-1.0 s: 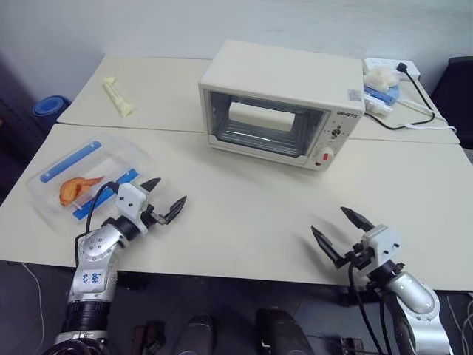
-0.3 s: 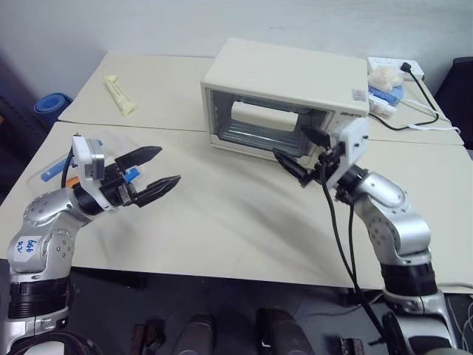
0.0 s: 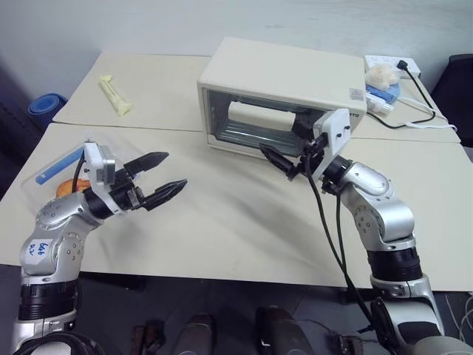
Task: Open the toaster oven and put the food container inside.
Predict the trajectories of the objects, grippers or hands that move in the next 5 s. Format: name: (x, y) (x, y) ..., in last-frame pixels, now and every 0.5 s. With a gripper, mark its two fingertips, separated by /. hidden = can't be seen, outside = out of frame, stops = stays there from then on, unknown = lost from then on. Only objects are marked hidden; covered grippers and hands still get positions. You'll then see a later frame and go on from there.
glass toaster oven door with white handle: (262, 126) (253, 150) (253, 147) (248, 176) (247, 182) stops
clear food container with blue clips and a chicken wing: (86, 181) (86, 181) (86, 181) (86, 181) (86, 181) (86, 181) (86, 181) (82, 173) (88, 150) (191, 158) (253, 164)
left gripper: (169, 154)/(187, 180) (149, 109)/(164, 121) (198, 112)/(200, 115) (213, 161)/(215, 163) (162, 157)/(177, 168) (78, 166)/(98, 176) (46, 185)/(52, 191) (38, 184)/(40, 188) (41, 152)/(42, 156) (149, 143)/(150, 148) (216, 137)/(216, 141)
right gripper: (293, 121)/(259, 144) (278, 169)/(251, 197) (279, 165)/(254, 195) (326, 192)/(300, 220) (316, 180)/(296, 212) (297, 179)/(279, 216) (284, 180)/(268, 220) (283, 183)/(267, 223) (293, 186)/(276, 225) (312, 191)/(288, 225) (324, 196)/(296, 226)

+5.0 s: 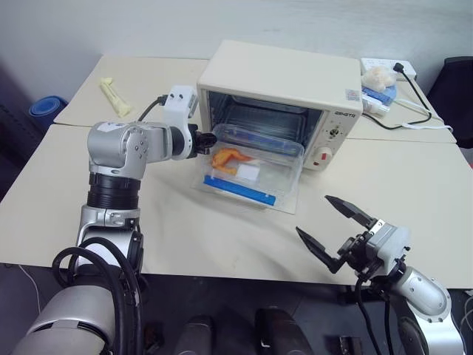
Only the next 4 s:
glass toaster oven door with white handle: (247, 182) (247, 182) (247, 182) (247, 182) (246, 181) (245, 179) (247, 167) (256, 124) (256, 124)
clear food container with blue clips and a chicken wing: (253, 164) (242, 163) (259, 162) (261, 133) (258, 122) stops
left gripper: (216, 137)/(216, 141) (174, 129)/(195, 145) (217, 183)/(218, 186) (221, 148)/(224, 152) (210, 143)/(213, 157) (198, 161)/(201, 190) (181, 167)/(187, 204) (151, 143)/(171, 167) (146, 186)/(163, 213)
right gripper: (324, 196)/(296, 226) (308, 198)/(287, 227) (273, 198)/(273, 200) (277, 161)/(275, 163) (280, 161)/(279, 163) (286, 183)/(285, 186) (296, 185)/(295, 188) (313, 136)/(309, 143) (302, 192)/(294, 218)

